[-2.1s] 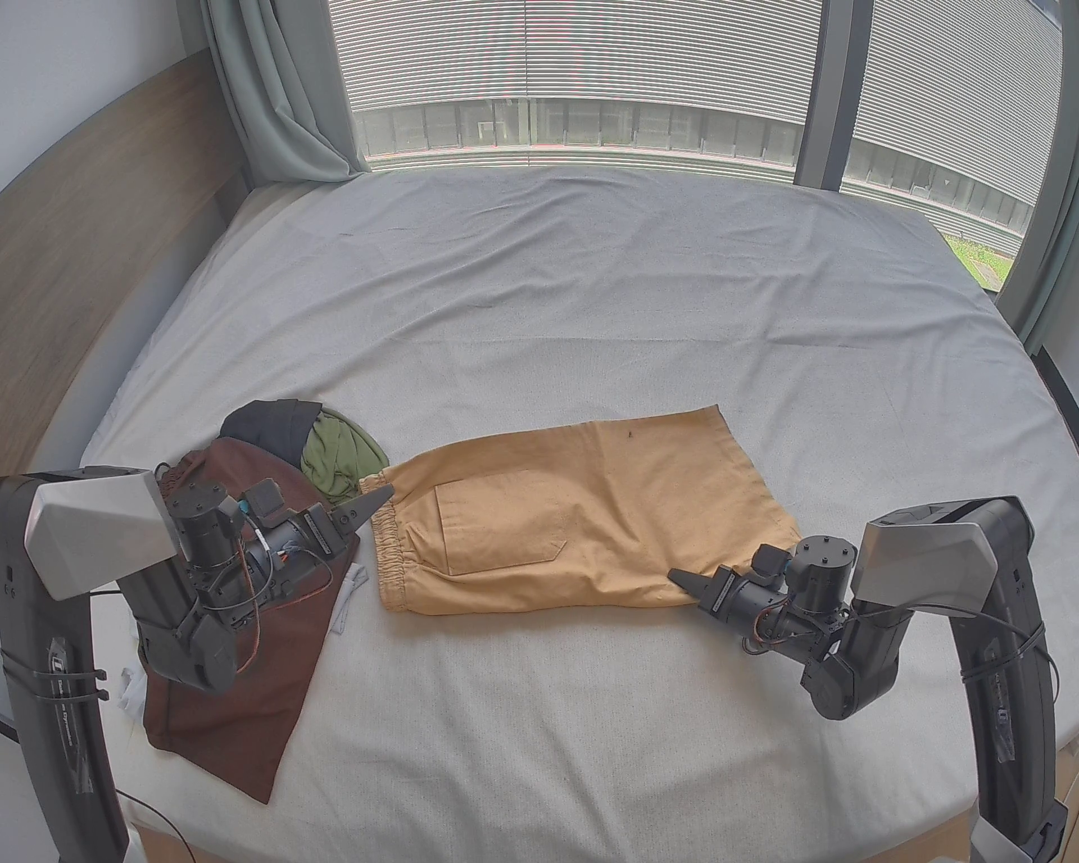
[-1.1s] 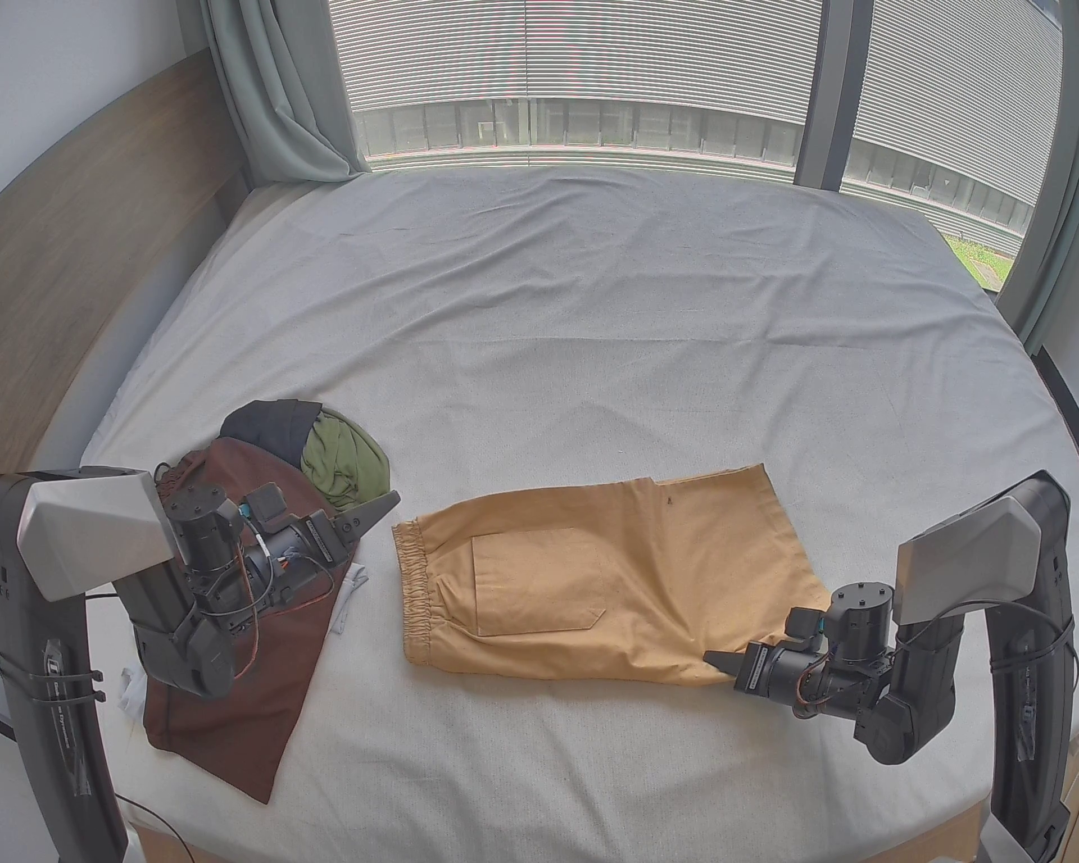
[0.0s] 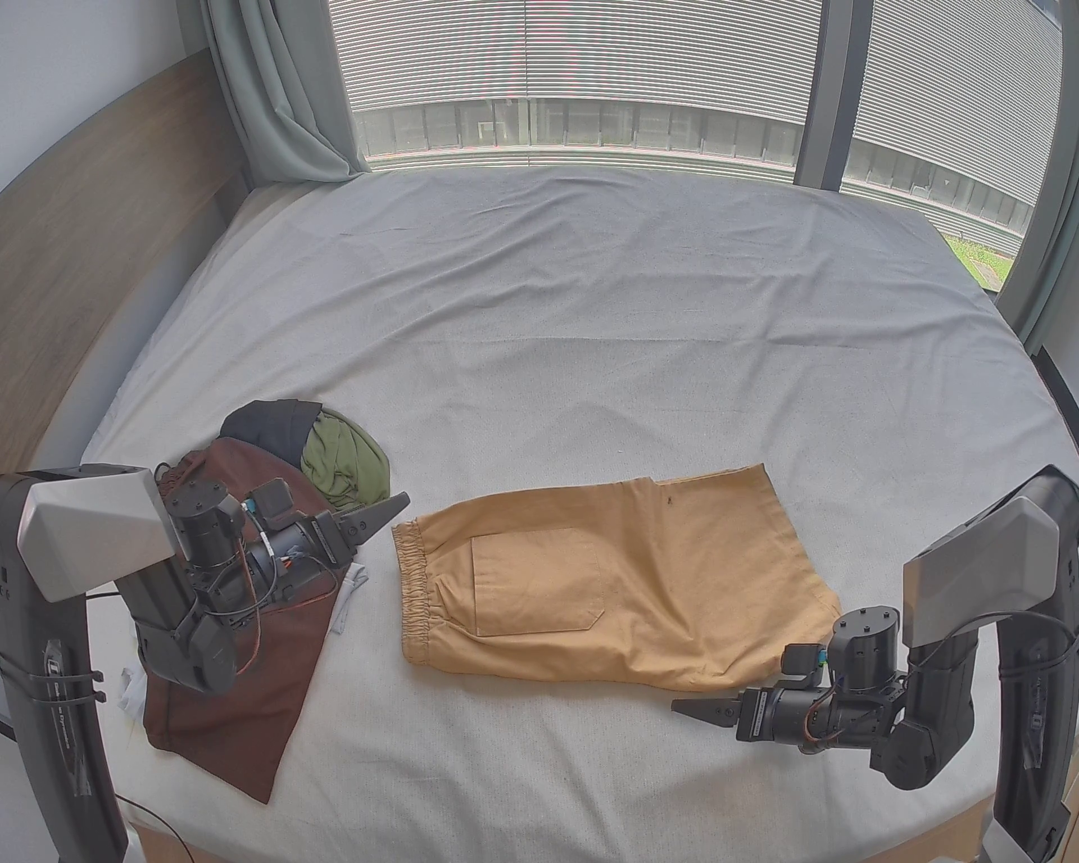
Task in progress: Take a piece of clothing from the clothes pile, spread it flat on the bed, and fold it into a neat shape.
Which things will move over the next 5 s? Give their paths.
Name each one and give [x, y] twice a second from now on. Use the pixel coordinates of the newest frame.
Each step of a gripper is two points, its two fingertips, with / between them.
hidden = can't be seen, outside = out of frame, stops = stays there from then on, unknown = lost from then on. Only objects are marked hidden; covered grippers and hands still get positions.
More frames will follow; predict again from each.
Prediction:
robot's left gripper: [365, 510]/[405, 501] [371, 532]/[407, 535] [372, 540]/[408, 543] [379, 557]/[413, 554] [392, 584]/[427, 579] [408, 619]/[444, 613] [427, 640]/[461, 628] [431, 616]/[456, 585] [435, 606]/[461, 576] [437, 600]/[463, 571] [454, 582]/[458, 578]
robot's right gripper: [675, 702]/[722, 704] [679, 680]/[723, 677] [699, 622]/[739, 625] [699, 620]/[740, 623] [697, 625]/[738, 626] [695, 629]/[737, 630] [694, 631]/[736, 632] stops

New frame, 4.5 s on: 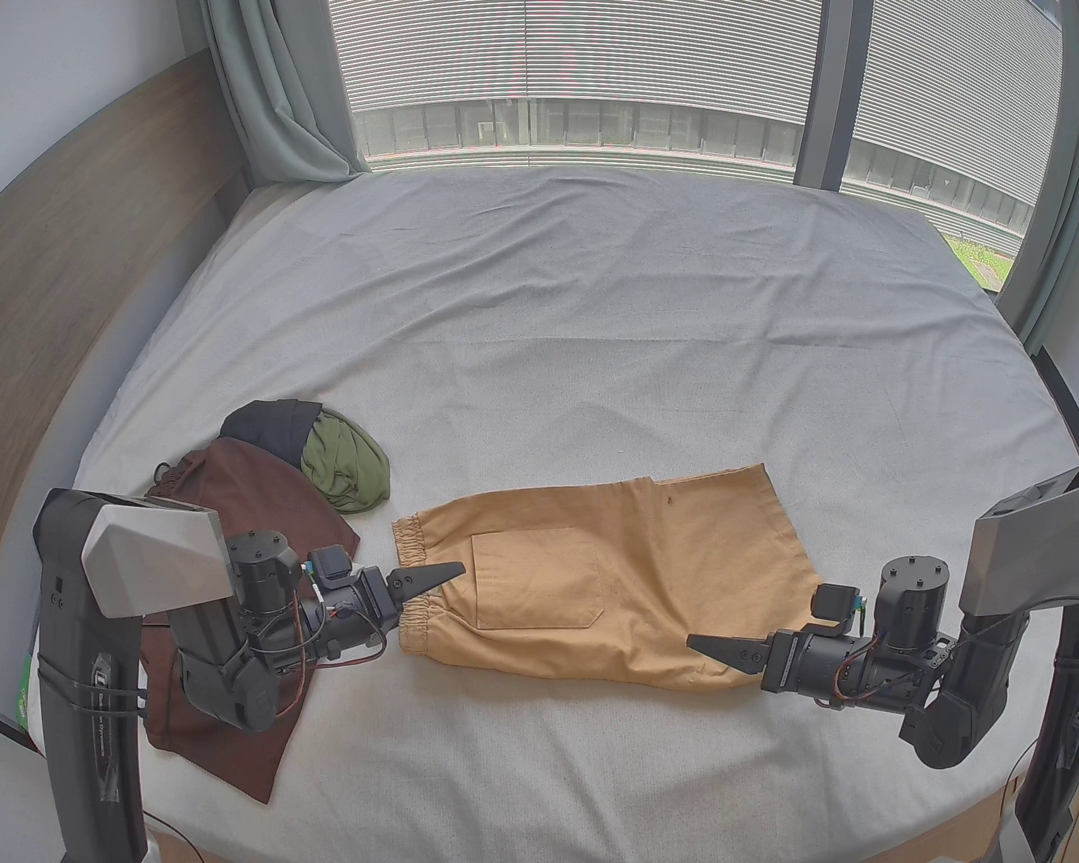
tan shorts: [617, 581] [617, 580] [617, 580] [607, 576] [595, 578] [551, 582] [530, 583] [533, 582] [548, 583] [565, 585] [582, 586]
robot's left gripper: [437, 600]/[463, 571] [454, 582]/[458, 578] [448, 580]/[453, 577] [427, 566]/[431, 563] [411, 558]/[414, 554] [364, 545]/[366, 542] [344, 538]/[346, 535] [366, 534]/[369, 531] [401, 534]/[405, 532] [447, 534]/[451, 533] [481, 534]/[485, 532]

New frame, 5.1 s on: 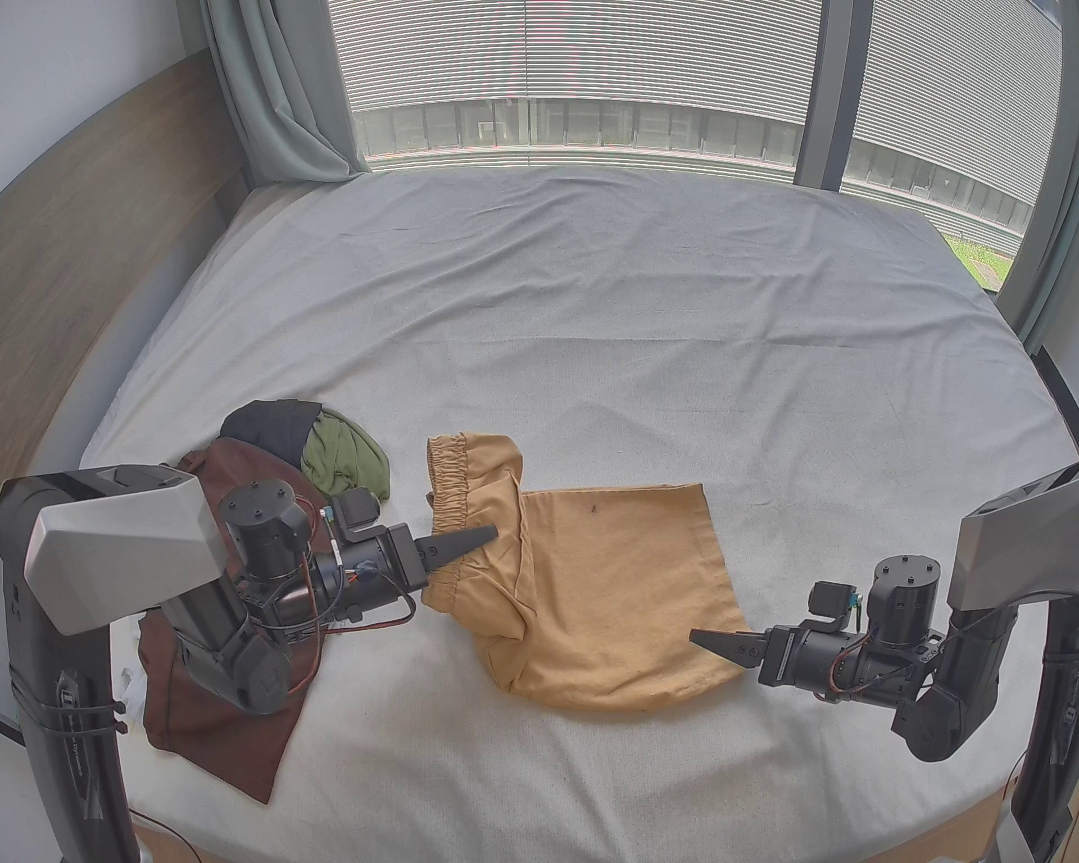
tan shorts: [585, 587] [600, 589] [615, 590] [624, 593] [625, 595] [631, 597] stops
robot's left gripper: [491, 535]/[495, 533] [528, 542]/[532, 540] [570, 538]/[574, 535] [605, 559]/[610, 557] [613, 564]/[618, 562] [597, 570]/[634, 555] [582, 569]/[621, 558] [517, 551]/[558, 544] [448, 541]/[485, 541] [440, 541]/[478, 543] [439, 543]/[479, 549]
robot's right gripper: [693, 631]/[736, 632] [709, 592]/[751, 598] [730, 553]/[770, 563] [735, 545]/[774, 555] [736, 543]/[775, 554] [735, 545]/[774, 556] [724, 556]/[764, 565] [683, 581]/[728, 589] [660, 616]/[707, 621] [663, 637]/[713, 642] [667, 617]/[716, 625]

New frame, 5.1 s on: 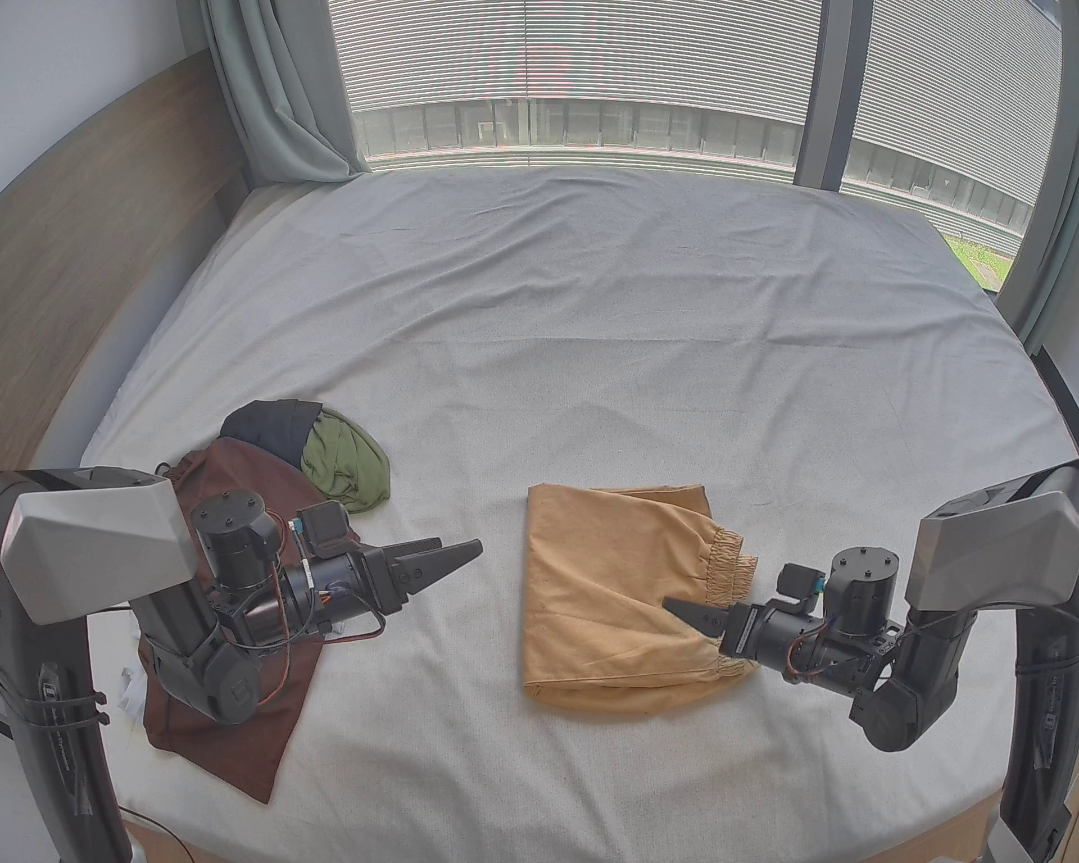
robot's left gripper: [439, 544]/[478, 549] [438, 543]/[477, 549] [432, 541]/[471, 546] [428, 540]/[473, 565] [440, 563]/[480, 625] [441, 567]/[481, 629] [440, 568]/[481, 629] [435, 566]/[475, 627] [435, 565]/[475, 626] [435, 566]/[475, 627] [424, 553]/[464, 617]
robot's right gripper: [667, 597]/[715, 605] [673, 529]/[718, 545] [682, 531]/[728, 548] [708, 564]/[755, 569] [723, 611]/[771, 609] [712, 648]/[759, 646] [677, 644]/[722, 651] [667, 642]/[712, 650] [687, 648]/[693, 649] [686, 648]/[693, 649] [679, 642]/[686, 643]

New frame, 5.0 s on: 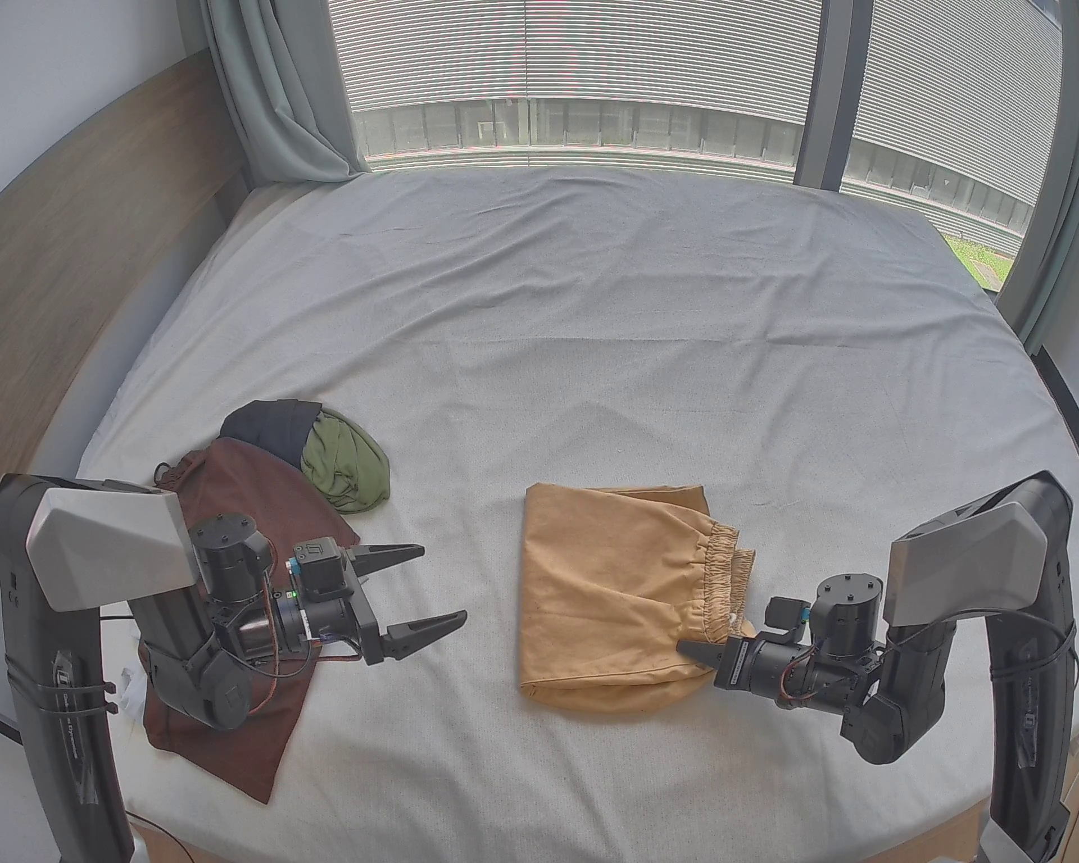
tan shorts: [629, 597] [619, 591] [610, 581] [606, 572] [603, 555] [599, 530] [595, 505] [589, 487] [582, 458] [579, 448] [580, 458]
robot's right gripper: [679, 642]/[686, 643] [658, 621]/[664, 621] [650, 582]/[655, 582] [650, 571]/[655, 571] [644, 547]/[649, 546] [640, 502]/[644, 501] [635, 474]/[639, 472] [627, 462]/[630, 461] [621, 422]/[624, 421] [616, 420]/[619, 419] [617, 429]/[620, 429]

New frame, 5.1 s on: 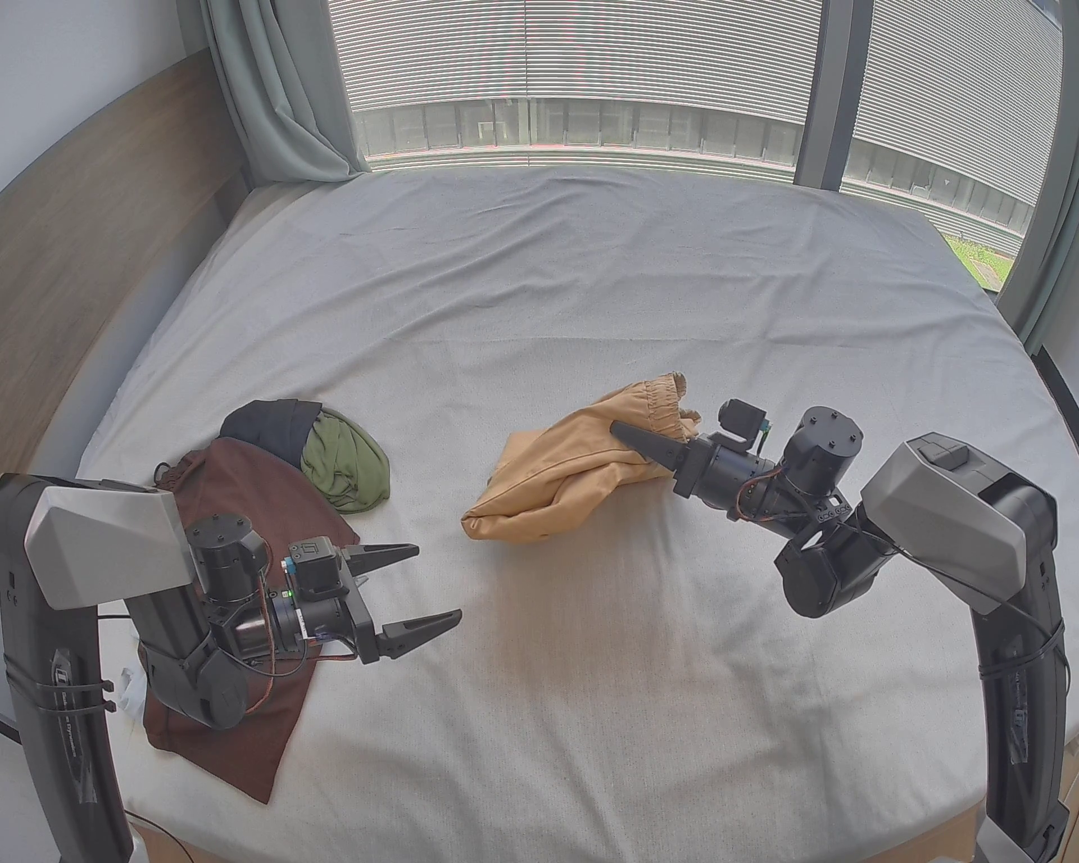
tan shorts: [580, 460] [583, 408] [583, 440] [582, 472] [582, 498] [582, 501] stops
robot's right gripper: [615, 422]/[618, 422] [615, 361]/[618, 362] [611, 364]/[614, 365] [622, 444]/[625, 444] [625, 508]/[629, 508] [625, 525]/[629, 524] [624, 532]/[635, 529] [621, 561]/[650, 552] [635, 607]/[663, 588] [641, 543]/[662, 521] [635, 493]/[656, 481]

